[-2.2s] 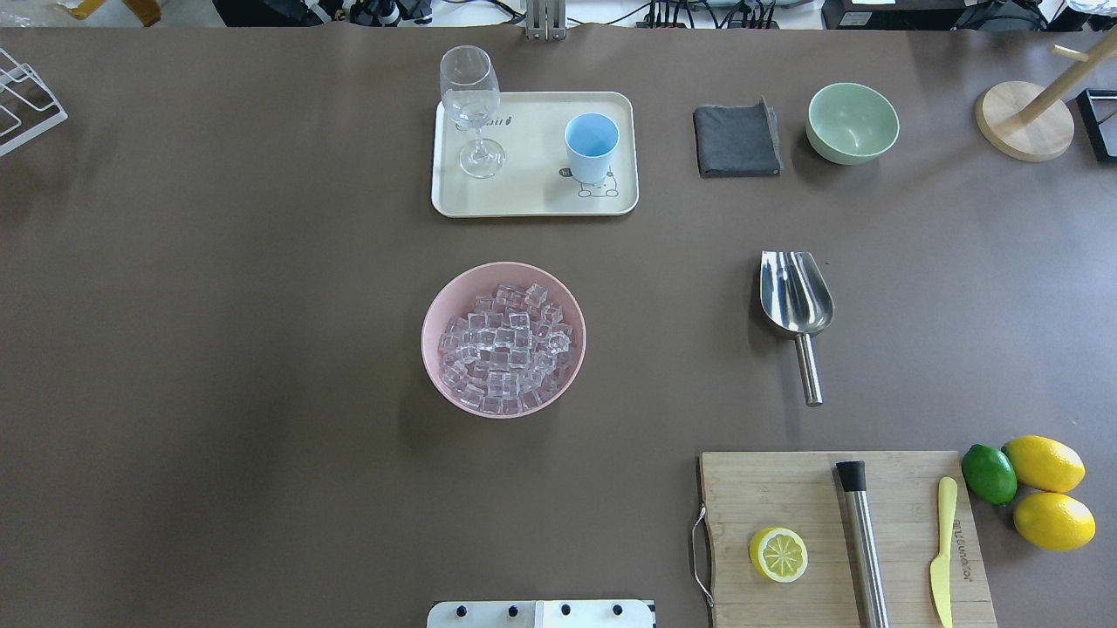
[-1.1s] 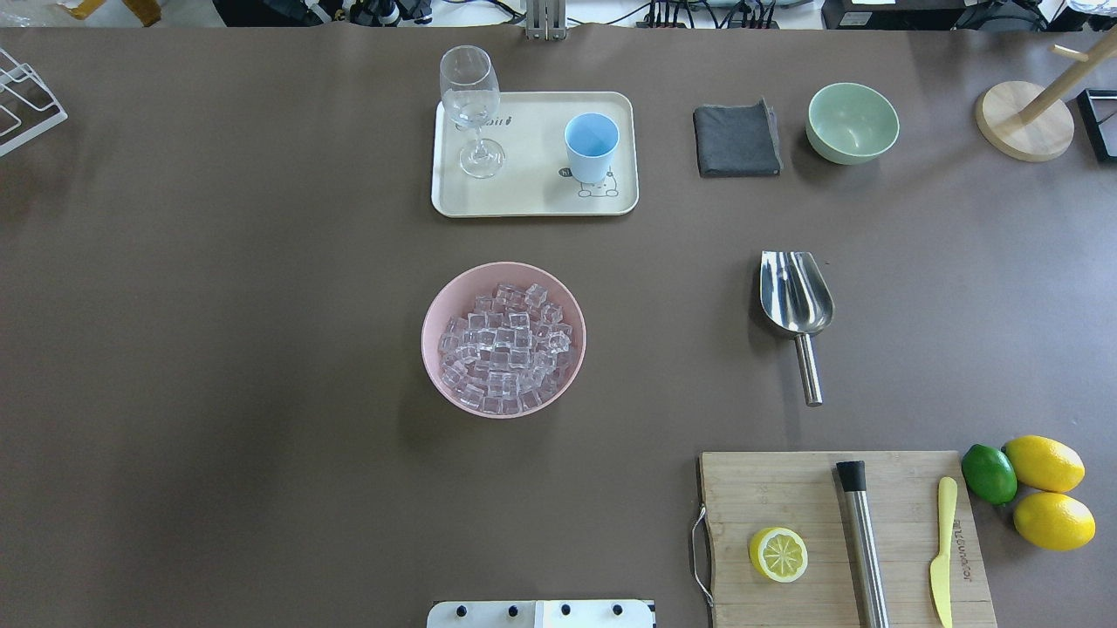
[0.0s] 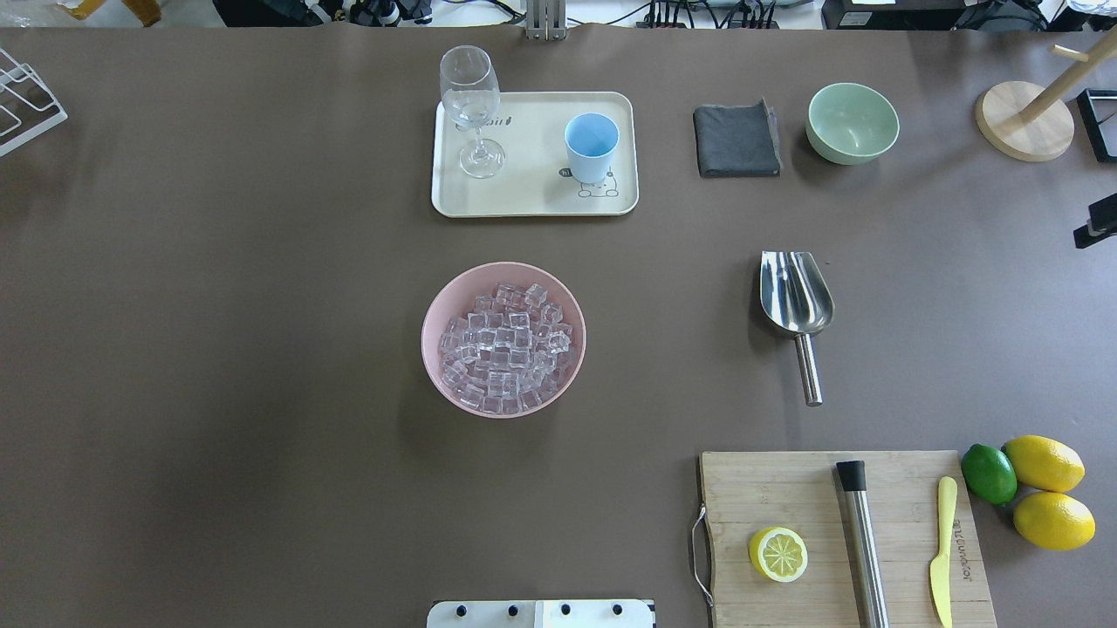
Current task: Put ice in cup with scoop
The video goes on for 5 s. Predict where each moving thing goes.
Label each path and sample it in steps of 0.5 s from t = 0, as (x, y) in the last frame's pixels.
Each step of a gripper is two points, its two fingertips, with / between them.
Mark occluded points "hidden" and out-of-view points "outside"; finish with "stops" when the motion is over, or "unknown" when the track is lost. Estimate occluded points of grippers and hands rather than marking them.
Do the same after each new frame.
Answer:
robot's left gripper: outside outside (93, 194)/(114, 237) (235, 222)/(242, 286) (314, 248)/(306, 317) (368, 277)/(355, 344) (374, 286)/(359, 350) (397, 284)/(385, 347) (410, 298)/(398, 361) (424, 320)/(412, 382) (426, 313)/(416, 375)
robot's right gripper: (1086, 242)/outside (938, 271)/(1011, 278) (850, 308)/(921, 317) (803, 356)/(872, 361) (795, 362)/(857, 364) (788, 377)/(849, 378) (785, 381)/(838, 381) (788, 382)/(831, 382) (784, 380)/(821, 380) (789, 381)/(818, 381) (797, 381)/(811, 381)

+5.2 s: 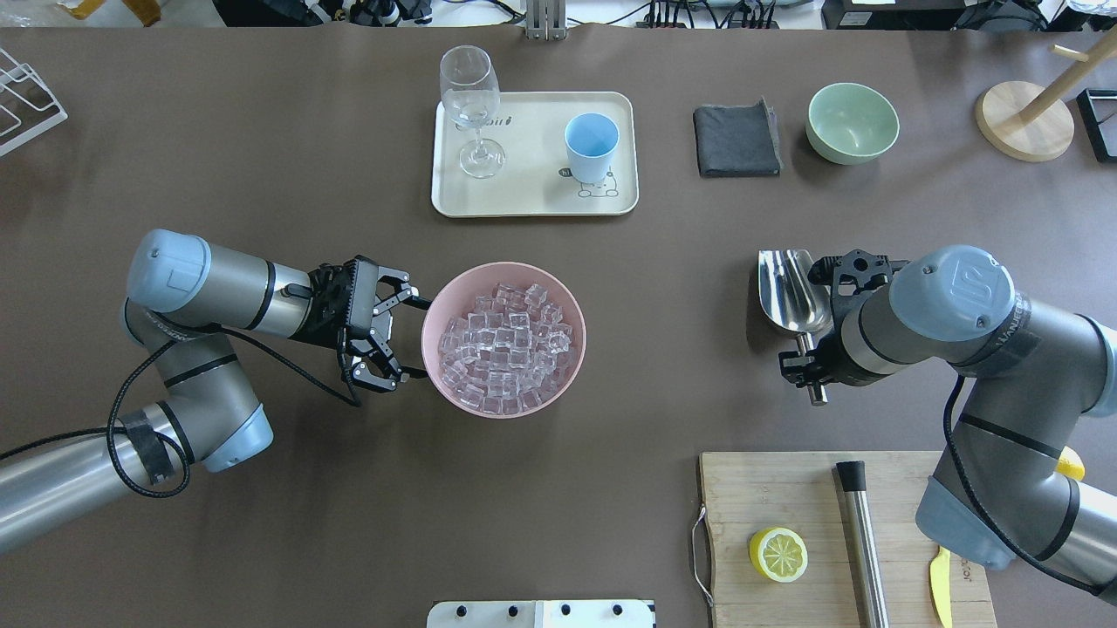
metal scoop: (798, 312) (794, 306) (790, 291) (779, 270) (785, 243) (774, 222) (749, 223) (739, 201) (703, 198) (684, 234) (668, 287)
robot's right gripper: (798, 381)/(813, 380) (809, 383)/(824, 380) (814, 365)/(829, 360) (794, 344)/(809, 340) (808, 311)/(823, 306) (813, 288)/(826, 281) (808, 280)/(817, 268) (813, 252)/(822, 240) (775, 241)/(782, 227) (763, 275)/(769, 260) (756, 336)/(762, 321)

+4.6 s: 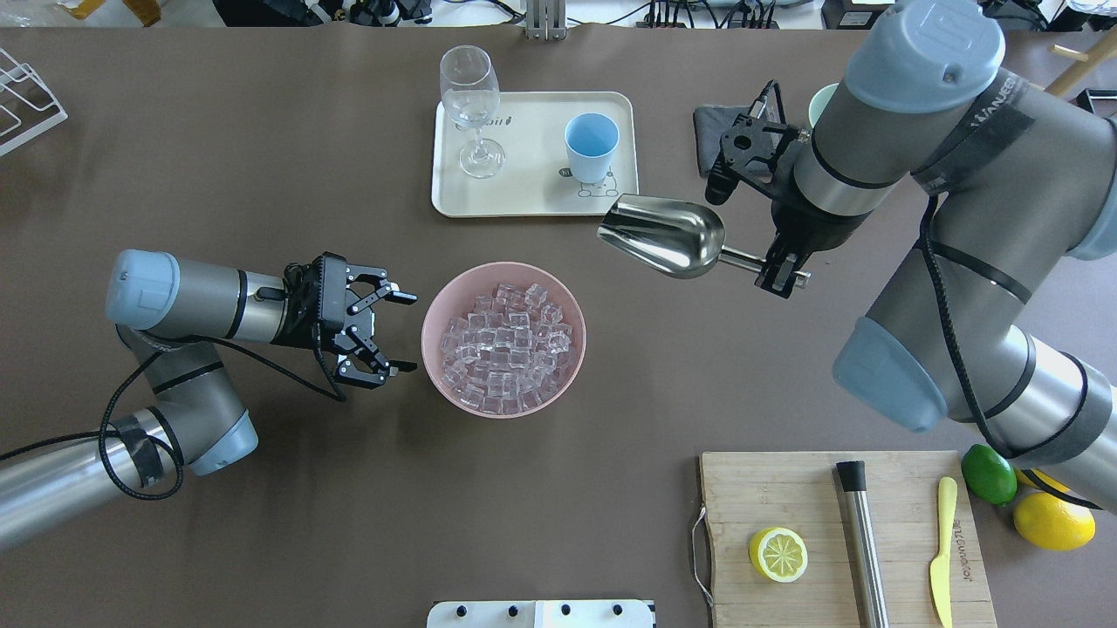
metal scoop: (682, 242) (666, 294) (639, 316) (622, 349) (607, 353) (594, 354) (582, 353) (570, 353) (561, 352) (555, 350) (544, 349)
robot's right gripper: (763, 284)/(768, 270) (753, 340)/(759, 325) (723, 354)/(730, 338) (701, 380)/(707, 363) (697, 399)/(703, 381) (690, 394)/(696, 376) (672, 390)/(679, 372) (661, 386)/(667, 368) (651, 383)/(658, 366) (648, 381)/(654, 364) (634, 376)/(641, 360)

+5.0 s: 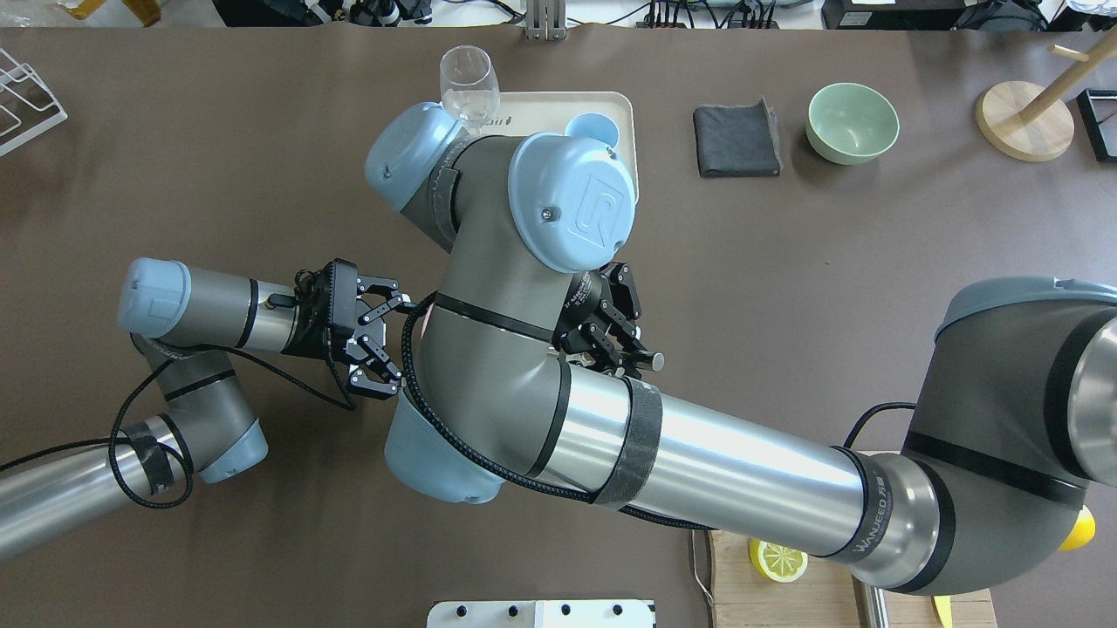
metal scoop: (545, 349) (532, 347) (519, 344) (506, 342) stops
robot's right gripper: (635, 376)/(642, 360) (615, 369)/(623, 353) (605, 368)/(613, 352) (591, 365)/(598, 350) stops

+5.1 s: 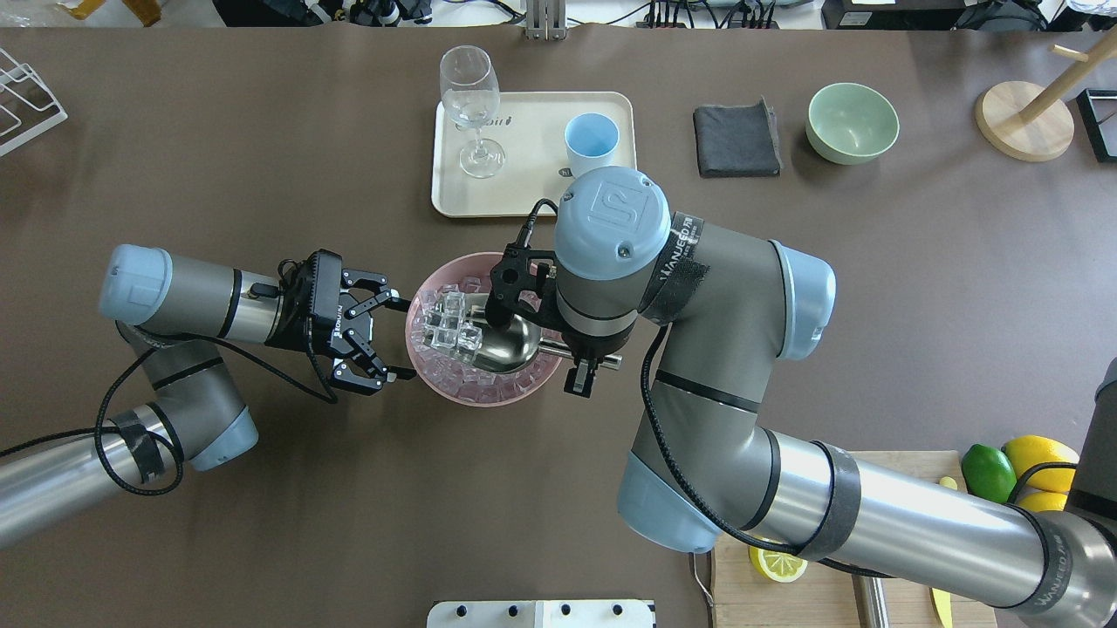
metal scoop: (503, 340) (490, 332) (477, 323) (468, 316) (479, 310) (512, 284) (556, 250) (601, 216) (639, 184) (651, 162) (642, 152)
small cluster of clear ice cubes: (452, 326) (453, 322) (453, 318) (456, 316) (471, 311) (496, 282) (542, 246) (588, 210) (627, 177) (637, 155) (629, 143)
robot's left gripper: (419, 312)/(416, 373) (418, 310)/(415, 371) (414, 309)/(410, 369) (407, 306)/(402, 366) (399, 297)/(394, 357) (381, 277)/(375, 336) (355, 258)/(353, 316) (286, 259)/(292, 315) (205, 252)/(223, 300) (118, 252)/(149, 291) outside/(41, 284)
robot's right gripper: (585, 369)/(589, 354) (575, 369)/(578, 353) (560, 365)/(563, 348) (553, 365)/(559, 349) (559, 369)/(565, 354) (581, 352)/(589, 338) (627, 313)/(637, 301) (667, 283)/(679, 272) (694, 261)/(706, 251) (698, 234)/(710, 226) (683, 215)/(696, 208)

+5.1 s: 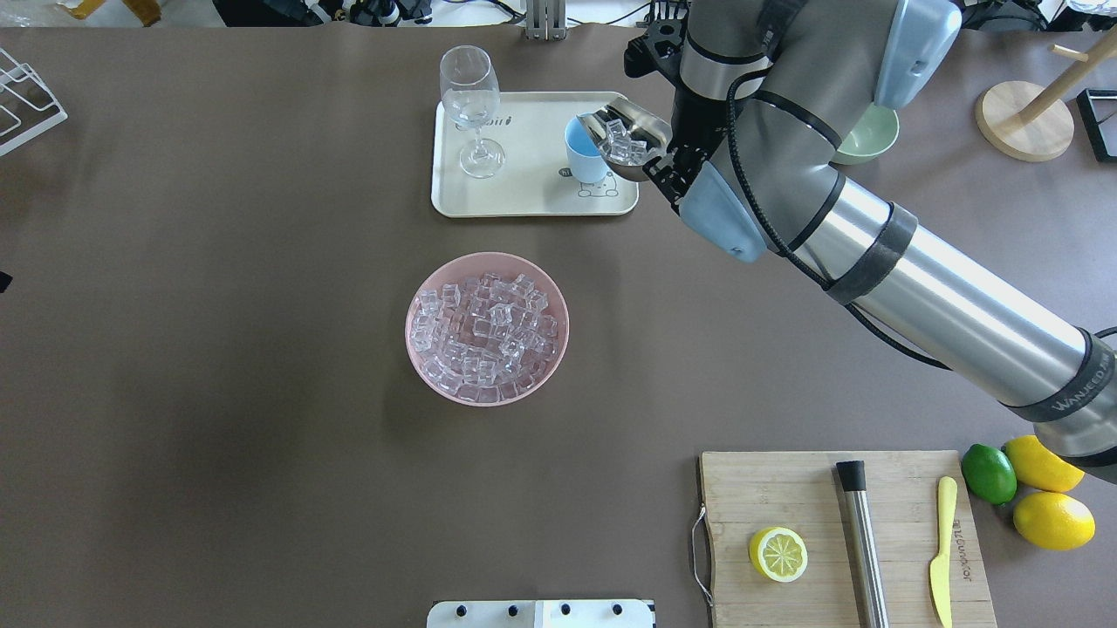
metal scoop: (639, 150) (635, 157) (631, 164) (628, 168) (628, 170) (628, 173) (623, 173) (621, 173) (623, 176) (633, 161) (628, 155)
small cluster of clear ice cubes: (627, 141) (620, 148) (613, 153) (601, 151) (593, 145) hidden hidden hidden hidden hidden hidden
robot's left gripper: outside/(12, 284) outside outside outside outside stops
robot's right gripper: (679, 213)/(692, 206) (680, 217)/(693, 210) (674, 220)/(688, 214) (666, 218)/(681, 212) (667, 220)/(681, 213) (669, 221)/(683, 215) (660, 216)/(674, 209) (657, 215)/(671, 208) (659, 219)/(674, 213) (673, 198)/(688, 191) (664, 196)/(679, 190)

